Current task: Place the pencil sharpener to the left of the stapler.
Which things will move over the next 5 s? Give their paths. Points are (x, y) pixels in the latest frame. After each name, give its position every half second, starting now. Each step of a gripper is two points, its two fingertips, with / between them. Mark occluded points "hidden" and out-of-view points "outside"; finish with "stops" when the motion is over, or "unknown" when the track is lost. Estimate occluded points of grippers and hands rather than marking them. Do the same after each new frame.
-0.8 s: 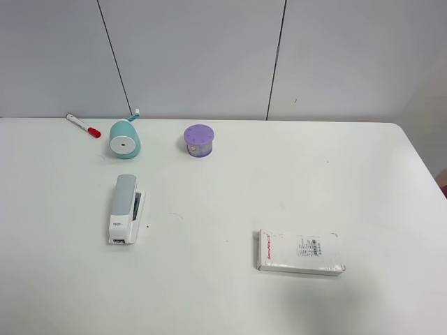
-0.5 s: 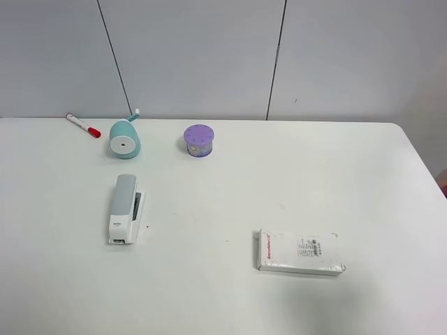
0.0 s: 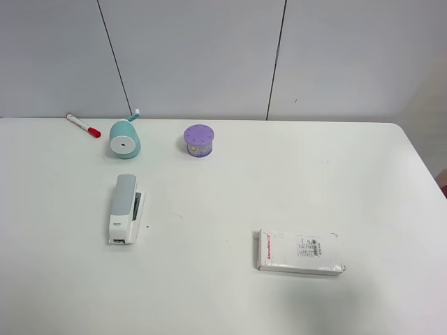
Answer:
teal pencil sharpener: (125, 138) (125, 138) (125, 138) (125, 138) (125, 138) (125, 138) (125, 138) (125, 138) (112, 131) (76, 145) (65, 189)
black robot gripper: outside outside (27, 61)/(89, 48) (65, 96)/(119, 87) (92, 121)/(139, 115) (104, 132)/(148, 127) (108, 140)/(150, 137) (110, 144)/(146, 143) (95, 134)/(129, 136) (53, 150)/(96, 150) (41, 194)/(85, 194)

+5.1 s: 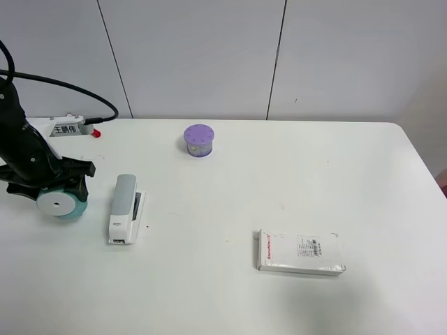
teal pencil sharpener: (64, 195) (70, 209) (71, 211) stops
black robot gripper: (40, 200)/(84, 201) (48, 214)/(90, 214) (49, 215)/(96, 214) (51, 217)/(101, 214) (40, 187)/(94, 183) (1, 124)/(64, 122) outside outside outside outside outside

